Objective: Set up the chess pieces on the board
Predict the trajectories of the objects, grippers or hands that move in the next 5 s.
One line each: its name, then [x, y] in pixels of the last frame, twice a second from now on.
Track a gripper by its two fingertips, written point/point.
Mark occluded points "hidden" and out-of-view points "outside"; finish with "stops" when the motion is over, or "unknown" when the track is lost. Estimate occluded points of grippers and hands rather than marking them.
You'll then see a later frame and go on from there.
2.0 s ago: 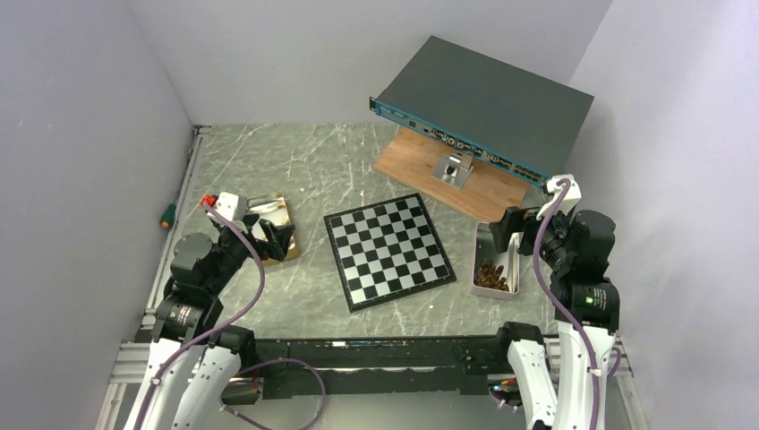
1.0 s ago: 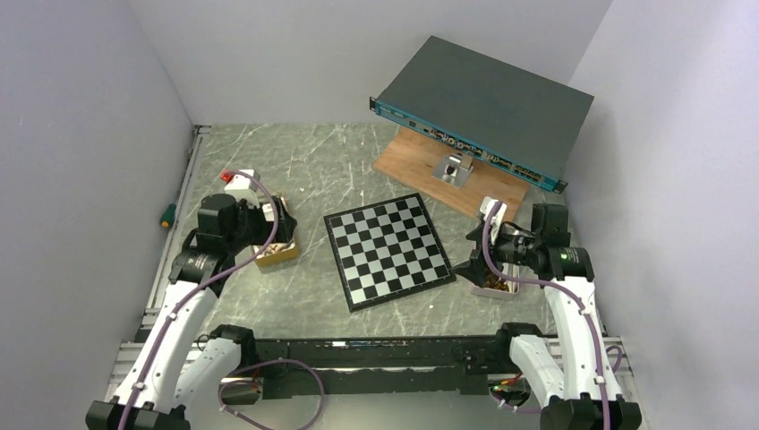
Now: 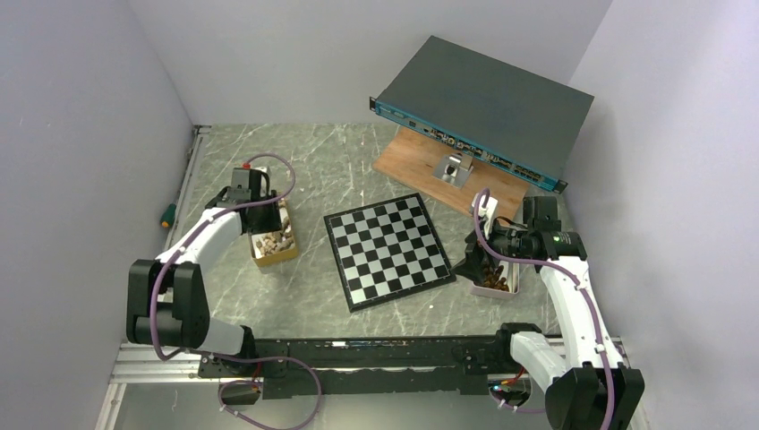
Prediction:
light wooden chess piece: [270, 234] [270, 234] [270, 234] hidden hidden [331, 211] [338, 218] [339, 227] [339, 228] [338, 228] hidden
robot's left gripper: [268, 229]/[280, 227] [269, 233]/[279, 231] [275, 230]/[276, 230] [271, 217]/[271, 217] [302, 213]/[302, 213] [336, 207]/[336, 207] [341, 213]/[341, 213] [342, 222]/[342, 222] [340, 227]/[340, 227] [337, 226]/[341, 227] [329, 218]/[348, 224]

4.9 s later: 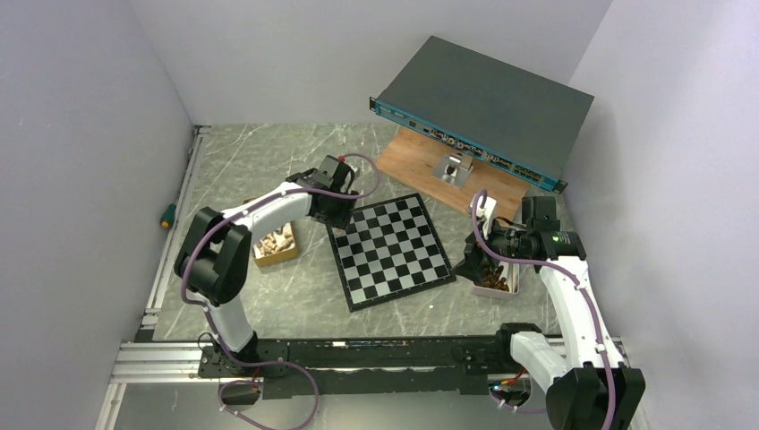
robot's left gripper: [330, 223]/[347, 228] [293, 203]/[325, 210] [259, 217]/[291, 212] [265, 211]/[275, 208] [265, 222]/[273, 221] [266, 226]/[272, 225] [267, 225]/[270, 225] [265, 218]/[267, 218] [269, 215]/[271, 215] [288, 216]/[290, 216] [311, 212]/[313, 212]

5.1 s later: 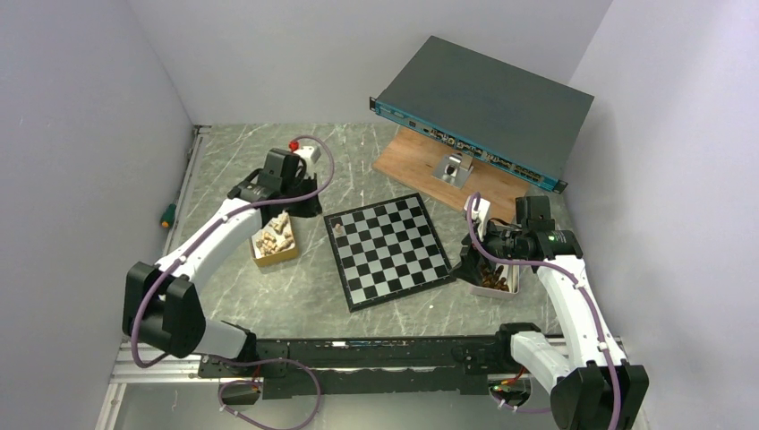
robot's left gripper: [319, 210]/[321, 210] [338, 206]/[340, 206] [347, 208]/[349, 209] [346, 213]/[348, 214] [346, 216]/[348, 216] [346, 216]/[348, 216] [345, 215]/[350, 217] [339, 209]/[356, 214] [294, 196]/[323, 200] [264, 209]/[283, 210] [269, 218]/[276, 219]

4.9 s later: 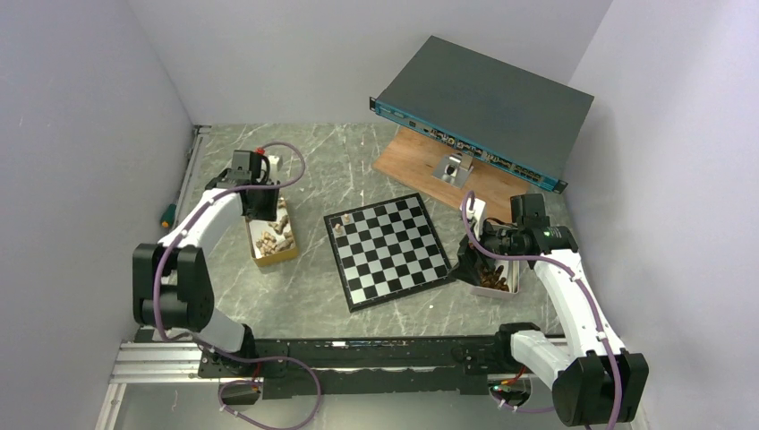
tall light wooden chess piece: [279, 227] [279, 227] [279, 227] [278, 227] [273, 225] [269, 224] hidden hidden [374, 247] [380, 251] [382, 254]
robot's left gripper: [268, 217]/[275, 218] [275, 221]/[280, 222] [279, 223]/[284, 224] [276, 226]/[284, 227] [274, 227]/[279, 228] [272, 224]/[273, 224] [272, 219]/[273, 220] [339, 233]/[340, 234] [377, 256]/[377, 257] stops
robot's right gripper: [448, 273]/[460, 245] [448, 273]/[460, 244] [448, 273]/[460, 244] [448, 273]/[460, 244] [449, 273]/[460, 243] [449, 273]/[460, 243] [447, 274]/[457, 243] [432, 275]/[433, 240] [407, 273]/[396, 238] [391, 269]/[383, 245] [385, 258]/[382, 249]

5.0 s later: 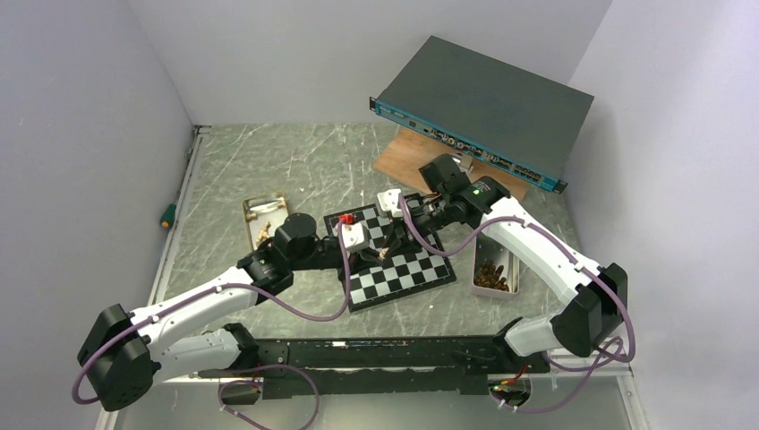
tall light wooden chess piece: [382, 254] [377, 260] [375, 245] [354, 242] [342, 242] hidden [345, 253] stops
robot's left gripper: [382, 259]/[382, 260] [363, 237]/[375, 271] [297, 200]/[324, 228] [252, 201]/[289, 217] [235, 200]/[275, 211] stops
robot's right gripper: [384, 256]/[382, 250] [382, 254]/[382, 253] [377, 239]/[377, 238] [344, 230]/[344, 229] [341, 237]/[341, 236] [342, 242]/[342, 241] [342, 249]/[342, 248] [344, 255]/[344, 254] stops

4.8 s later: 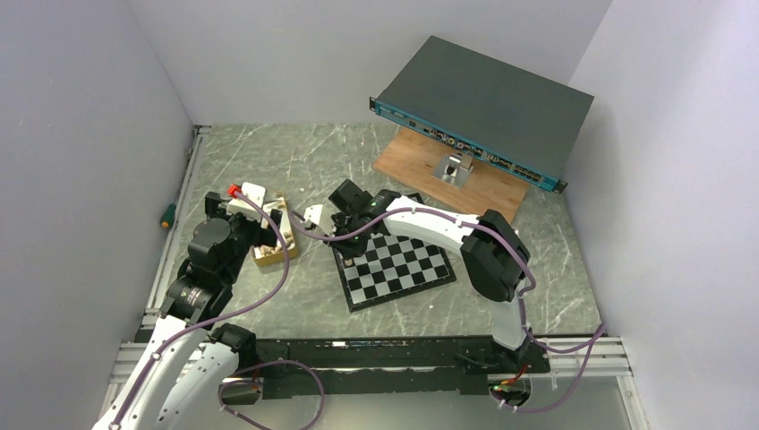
dark wooden chess piece: hidden hidden hidden [490, 270] [490, 270] hidden [490, 270] [490, 270] [488, 260] [487, 248] [472, 229]
robot's left gripper: [233, 200]/[273, 212] [233, 200]/[273, 212] [233, 200]/[273, 212] [233, 200]/[273, 212] [242, 200]/[281, 214] [249, 201]/[287, 216] stops
robot's right gripper: [345, 257]/[346, 254] [345, 259]/[346, 253] [344, 264]/[346, 250] [351, 263]/[353, 238] [413, 248]/[409, 218] [461, 271]/[465, 243] [487, 267]/[497, 255] [489, 268]/[496, 261] [491, 270]/[494, 267] [500, 258]/[500, 258] [474, 227]/[474, 226]

